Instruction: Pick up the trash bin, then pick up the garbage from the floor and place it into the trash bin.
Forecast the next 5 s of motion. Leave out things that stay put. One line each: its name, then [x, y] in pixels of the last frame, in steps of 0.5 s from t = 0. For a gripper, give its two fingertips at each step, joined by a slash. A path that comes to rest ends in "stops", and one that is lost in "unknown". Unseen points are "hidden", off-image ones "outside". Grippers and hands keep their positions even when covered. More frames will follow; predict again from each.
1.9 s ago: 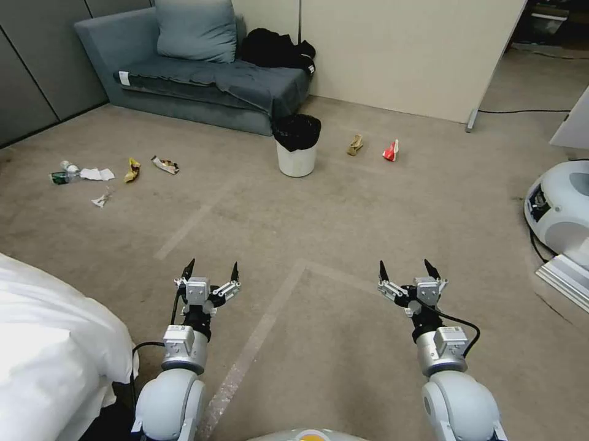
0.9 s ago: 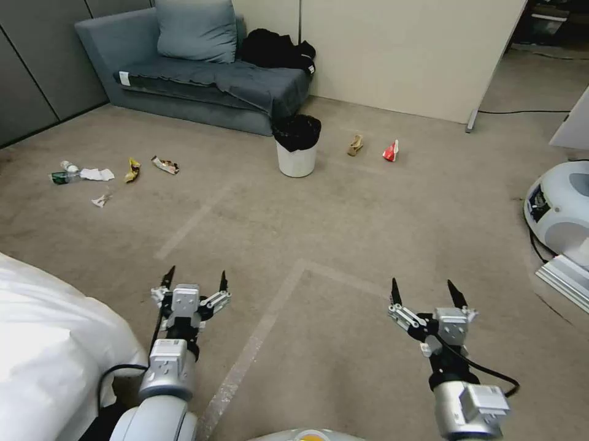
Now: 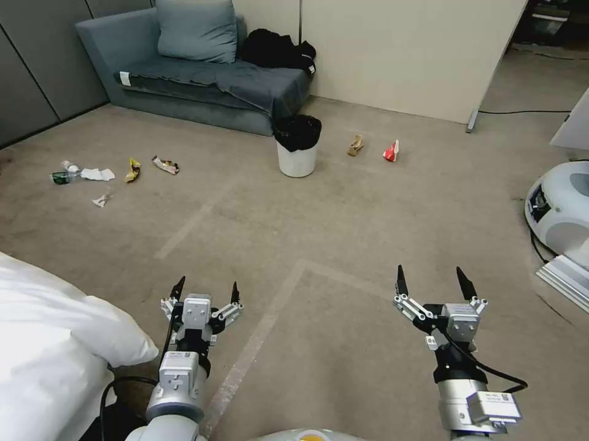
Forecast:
white trash bin with black liner: [296, 145] [297, 151] [297, 163] [296, 175] [296, 188] [296, 215] [296, 247] [298, 285] [299, 344] [299, 358] [299, 358]
crumpled brown paper bag: [355, 145] [357, 150] [360, 160] [364, 170] [367, 182] [373, 203] [381, 228] [391, 258] [403, 298] [407, 308] [407, 309]
crushed red paper cup: [391, 152] [394, 156] [399, 168] [405, 179] [410, 191] [422, 215] [436, 243] [453, 277] [477, 323] [482, 335] [482, 335]

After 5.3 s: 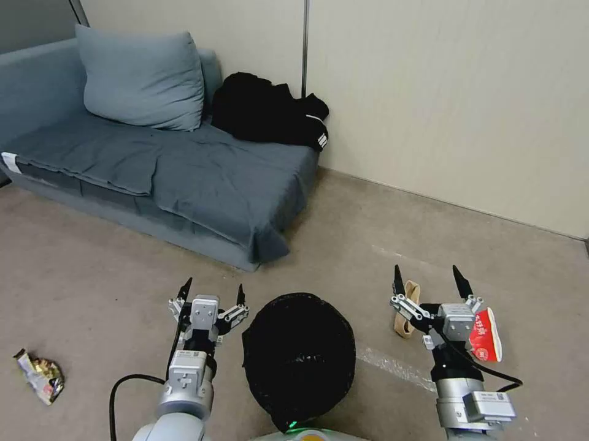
white trash bin with black liner: [299, 358] [299, 358] [299, 358] [299, 358] [299, 358] [299, 358] [302, 361] [304, 359] [294, 336] stops
robot's left gripper: [191, 281]/[240, 285] [209, 302]/[255, 306] [220, 325]/[266, 332] [223, 333]/[267, 341] [222, 335]/[263, 340] [240, 342]/[266, 344] [255, 347]/[259, 347] [256, 341]/[258, 341] [245, 309]/[246, 309] stops
robot's right gripper: [453, 268]/[397, 268] [454, 268]/[398, 269] [452, 269]/[396, 270] [452, 269]/[396, 270] [453, 271]/[396, 273] [452, 274]/[396, 275] [456, 271]/[399, 273] [457, 267]/[399, 272] [465, 266]/[406, 268] [470, 268]/[410, 270] [445, 291]/[399, 289]

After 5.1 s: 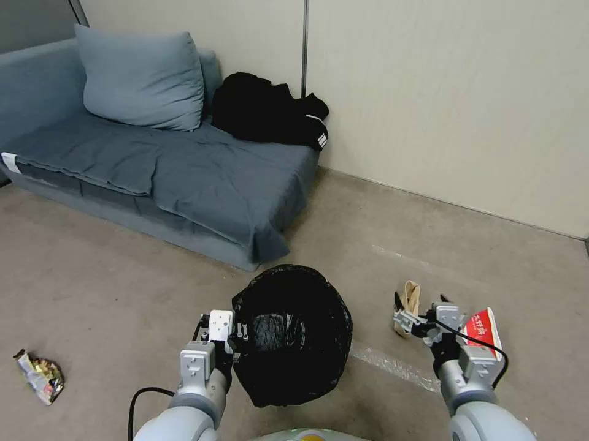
white trash bin with black liner: [291, 335] [293, 339] [295, 342] [297, 346] [298, 349] [299, 350] [300, 349] [301, 345] [299, 340] stops
crumpled brown paper bag: [407, 309] [407, 309] [407, 309] [406, 308] [405, 308] [407, 301] [355, 251] [279, 301] [264, 338] [274, 344] [280, 341]
robot's left gripper: [241, 310]/[241, 310] [241, 315]/[242, 315] [243, 317]/[244, 317] [245, 319]/[246, 319] [247, 322]/[248, 322] [248, 322]/[248, 322] [250, 321]/[251, 321] [252, 317]/[253, 318] [252, 312]/[252, 312] stops
robot's right gripper: [439, 298]/[396, 295] [424, 313]/[388, 310] [419, 323]/[387, 319] [412, 318]/[393, 316] [406, 320]/[404, 320] [406, 320]/[406, 320] [371, 260]/[370, 260] [294, 332]/[293, 333] [285, 367]/[285, 367] [304, 341]/[289, 373] [320, 321]/[292, 378]

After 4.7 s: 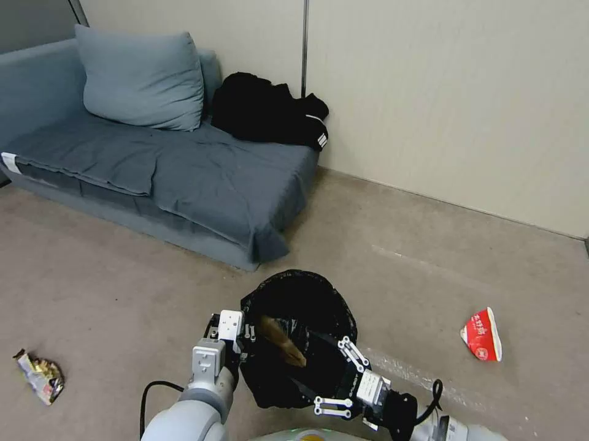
white trash bin with black liner: [297, 339] [297, 339] [293, 340] [288, 341] [287, 344] [288, 345] [289, 347] [290, 349] [292, 350] stops
crumpled brown paper bag: [281, 341] [279, 342] [275, 343] [270, 344] [270, 346] [270, 348] [272, 350] [273, 351] stops
crushed red paper cup: [482, 335] [482, 335] [482, 335] [482, 335] [482, 335] [482, 335] [482, 335] [482, 335] [482, 334] [483, 327] [484, 320]
robot's left gripper: [248, 312]/[249, 312] [247, 312]/[248, 312] [241, 312]/[242, 312] [238, 314]/[238, 315] [238, 318]/[239, 318] [239, 319]/[240, 319] [240, 320]/[241, 320] [241, 321]/[242, 321] [242, 322]/[243, 322] stops
robot's right gripper: [311, 332]/[290, 377] [330, 301]/[299, 357] [444, 235]/[388, 254] [462, 279]/[412, 284] [467, 307]/[425, 305] [494, 323]/[454, 317] [512, 339]/[470, 332] [515, 349]/[474, 341] [491, 350]/[462, 342] [482, 344]/[472, 342] [478, 339]/[477, 339]

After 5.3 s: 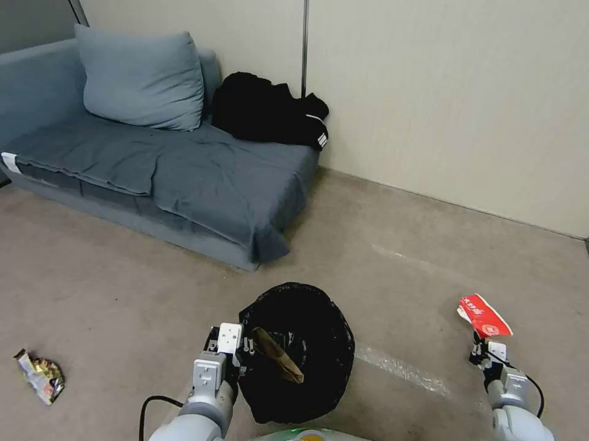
white trash bin with black liner: [295, 353] [295, 353] [296, 353] [299, 352] [301, 351] [303, 350] [306, 351] [308, 353] [305, 352] [289, 347] [283, 345]
crumpled brown paper bag: [277, 355] [276, 355] [278, 355] [281, 355] [282, 354] [284, 353] [286, 352] [288, 353] [285, 352] [270, 347] [265, 346]
crushed red paper cup: [484, 316] [433, 275] [375, 285] [312, 329] [310, 343] [308, 356] [305, 362] [302, 355] [297, 343] [282, 336] [276, 335]
robot's left gripper: [246, 324]/[247, 324] [246, 325]/[247, 325] [250, 326]/[251, 326] [250, 323]/[251, 323] [251, 320]/[251, 320] [254, 321]/[255, 321] [252, 321]/[253, 321] [259, 323]/[259, 323] [259, 323]/[260, 323] [241, 320]/[242, 320] [236, 320]/[237, 320]
robot's right gripper: [478, 334]/[477, 334] [449, 289]/[448, 289] [354, 303]/[354, 303] [318, 346]/[318, 346] [320, 346]/[314, 357] [329, 332]/[310, 366] [345, 310]/[317, 353] [346, 303]/[315, 336] [348, 300]/[313, 323] [365, 280]/[324, 305] [392, 268]/[347, 286]

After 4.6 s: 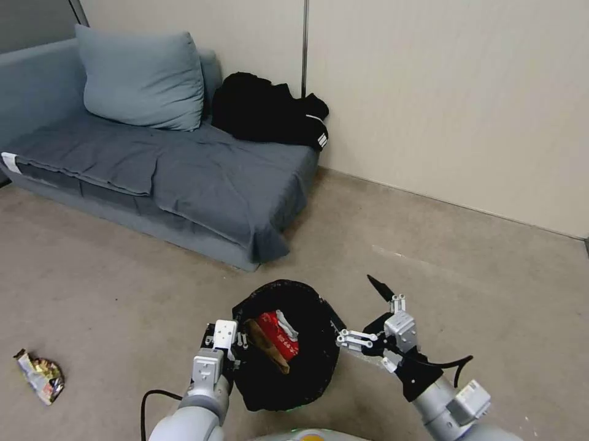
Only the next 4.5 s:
white trash bin with black liner: [285, 345] [283, 345] [276, 344] [271, 342] [270, 340] [270, 339] [271, 339] [272, 339] [272, 337] [270, 334]
crumpled brown paper bag: [267, 346] [264, 345] [260, 345] [255, 343] [253, 341] [252, 340] [254, 340] [255, 340] [254, 337] [252, 334]
crushed red paper cup: [278, 335] [275, 334] [271, 333] [267, 332] [265, 329] [265, 328] [267, 328] [269, 328] [267, 325] [266, 322]
robot's left gripper: [239, 319]/[239, 319] [235, 319]/[236, 320] [228, 319]/[228, 319] [223, 318]/[223, 318] [221, 317]/[222, 317] [220, 315]/[221, 315] [222, 315]/[223, 315] [224, 316]/[224, 316] [223, 313]/[223, 313] [221, 311]/[222, 311]
robot's right gripper: [369, 277]/[327, 302] [403, 270]/[356, 282] [415, 265]/[368, 271] [411, 257]/[364, 265] [410, 255]/[362, 263] stops

